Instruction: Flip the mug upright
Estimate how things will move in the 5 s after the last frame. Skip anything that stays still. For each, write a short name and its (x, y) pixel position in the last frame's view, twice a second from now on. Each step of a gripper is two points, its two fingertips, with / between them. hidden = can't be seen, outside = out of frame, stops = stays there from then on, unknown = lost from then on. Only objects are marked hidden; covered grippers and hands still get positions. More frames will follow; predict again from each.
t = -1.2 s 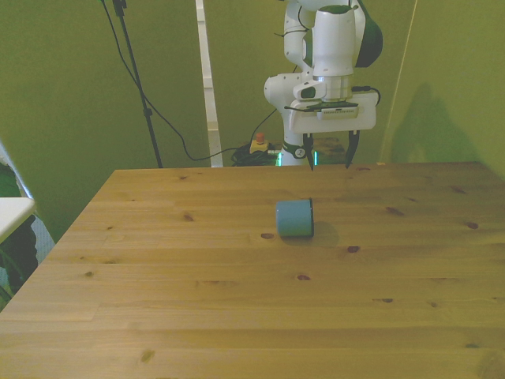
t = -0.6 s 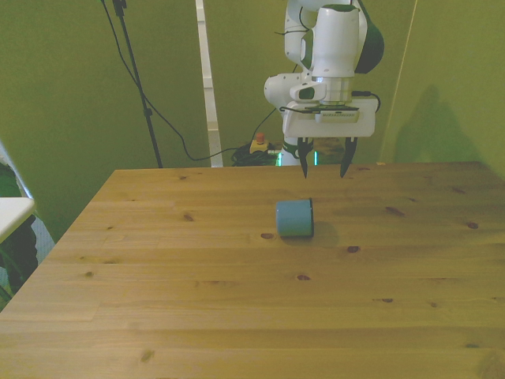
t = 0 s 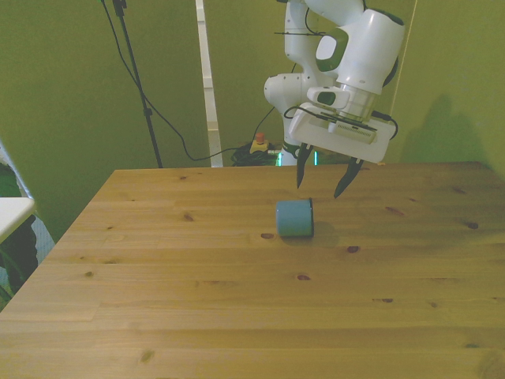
blue enamel mug: (294, 219) (294, 219) (294, 219) (293, 219) (290, 218) (286, 218) (283, 216) (276, 215) (274, 214) (283, 205) (304, 211)
gripper: (300, 186)/(335, 194) (300, 184)/(330, 201) (290, 179)/(315, 203) (282, 182)/(303, 208) (270, 182)/(291, 210) (266, 182)/(287, 210) (268, 186)/(284, 207) (273, 191)/(281, 202) (276, 197)/(277, 197) (281, 186)/(281, 186) (307, 186)/(307, 186)

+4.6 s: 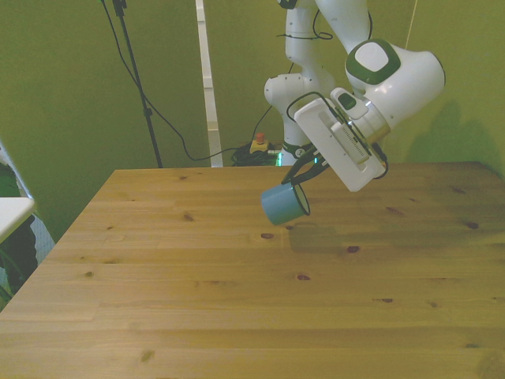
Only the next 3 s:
blue enamel mug: (285, 203) (309, 213) (333, 222) (352, 230) stops
gripper: (284, 184)/(284, 184) (310, 190)/(310, 190) (336, 207)/(336, 207) (333, 219)/(333, 219) (334, 221)/(334, 221) (329, 219)/(339, 218) unknown

